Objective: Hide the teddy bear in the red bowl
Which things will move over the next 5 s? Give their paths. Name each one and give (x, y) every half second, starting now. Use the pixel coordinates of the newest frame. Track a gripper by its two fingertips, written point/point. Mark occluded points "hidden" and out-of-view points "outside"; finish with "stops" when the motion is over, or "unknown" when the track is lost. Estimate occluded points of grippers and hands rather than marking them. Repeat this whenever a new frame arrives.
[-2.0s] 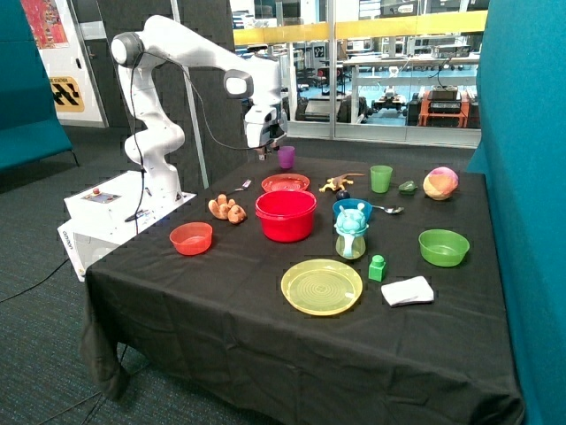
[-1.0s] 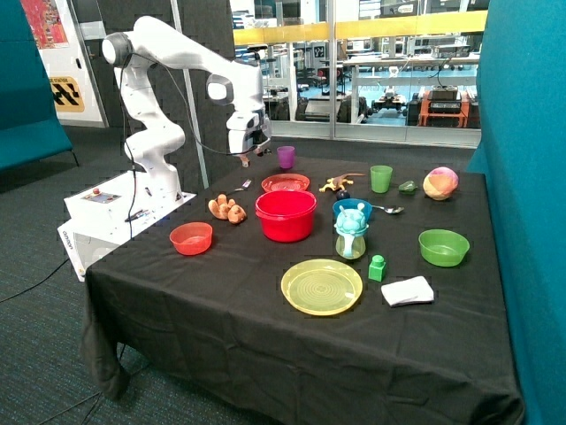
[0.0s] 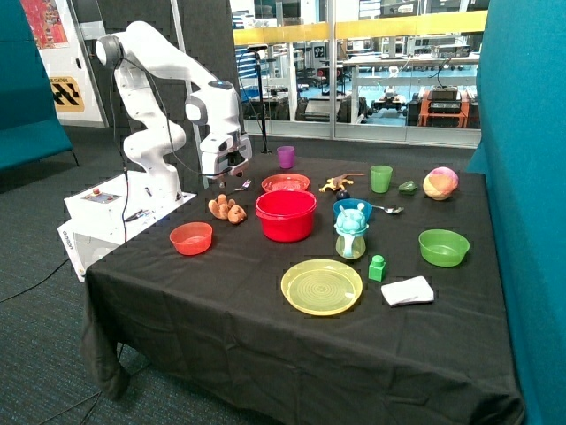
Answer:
tan teddy bear: (226, 210) (226, 210) (226, 210) (225, 211) (225, 212) (225, 212) (225, 213) (227, 210) (232, 200) (248, 182) (267, 174)
gripper: (225, 186)/(239, 178) (223, 196)/(238, 187) (224, 206)/(238, 197) (221, 211)/(235, 202) (218, 214)/(232, 204) (219, 217)/(233, 208) (224, 216)/(230, 212) (226, 215)/(228, 214) (232, 202)/(233, 201) (248, 181)/(249, 180) (269, 171)/(270, 170)

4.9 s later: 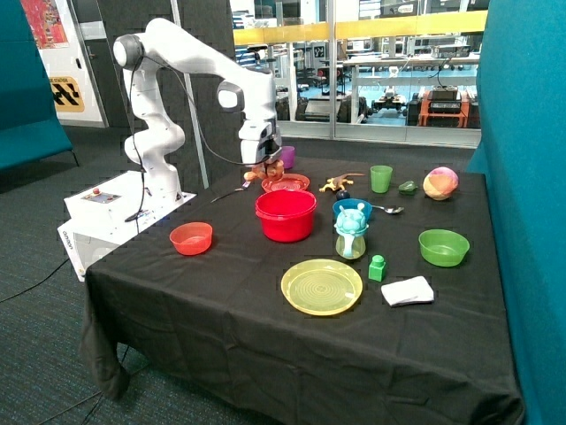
tan teddy bear: (265, 172) (273, 182) (281, 193) (285, 200) (286, 205) (286, 210) stops
gripper: (265, 172)/(266, 171) (276, 175)/(277, 174) (281, 191)/(282, 190) (286, 203)/(287, 202) (287, 207)/(289, 204) (279, 210)/(289, 200) (276, 203)/(286, 193) (276, 187)/(284, 177) (279, 172)/(282, 165) (278, 170)/(280, 163) (277, 175)/(280, 169)

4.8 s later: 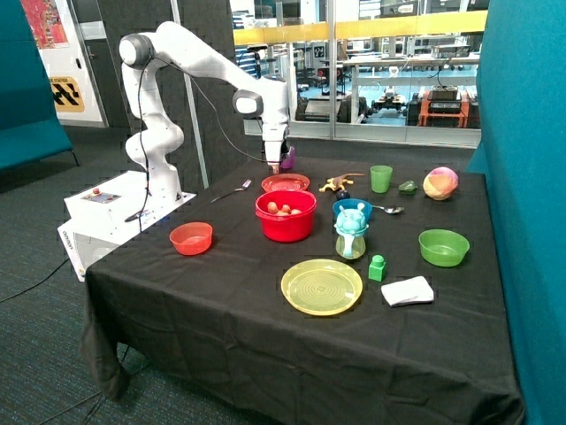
red plate: (286, 183) (286, 183) (286, 183) (286, 183) (286, 183) (286, 183) (286, 183) (287, 183) (288, 180) (288, 175) (287, 168)
gripper: (278, 173)/(280, 166) (278, 180)/(281, 173) (282, 185)/(284, 178) (284, 190)/(286, 184) (284, 195)/(286, 189) (286, 197)/(287, 192) (286, 197)/(287, 195) (285, 195)/(286, 195) (287, 183)/(287, 183) (286, 176)/(286, 176) (282, 169)/(282, 169)

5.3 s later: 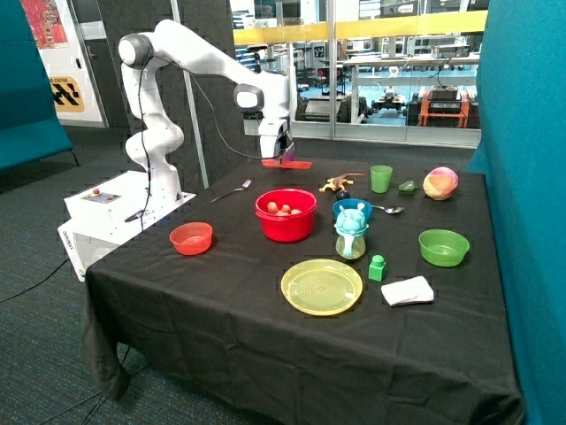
red plate: (287, 165) (287, 158) (287, 162) (287, 166) (287, 171) (287, 176) (286, 179) (286, 183) (290, 189) (292, 194) (292, 196)
gripper: (280, 165)/(280, 165) (276, 158)/(276, 158) (270, 160)/(270, 160) (266, 162)/(266, 162) (261, 169)/(261, 169) (263, 173)/(264, 173) (258, 175)/(259, 175) (257, 180)/(257, 180) (261, 189)/(261, 188) (264, 195)/(265, 195) (264, 200)/(265, 200)

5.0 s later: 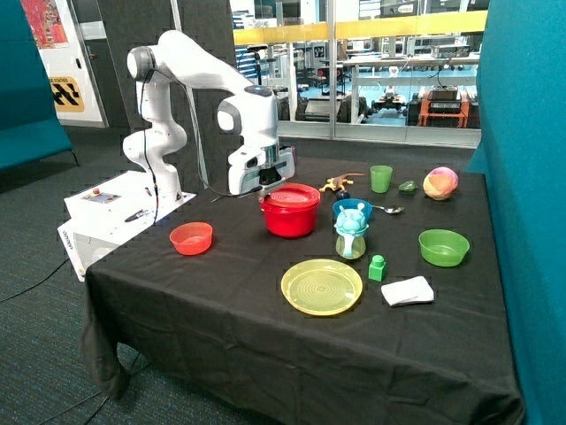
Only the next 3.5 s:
gripper: (264, 200)/(265, 200) (264, 203)/(265, 203) (262, 203)/(267, 201) (261, 198)/(269, 194) (255, 183)/(265, 178) (259, 173)/(273, 165) (263, 166)/(277, 158) (271, 163)/(283, 155)

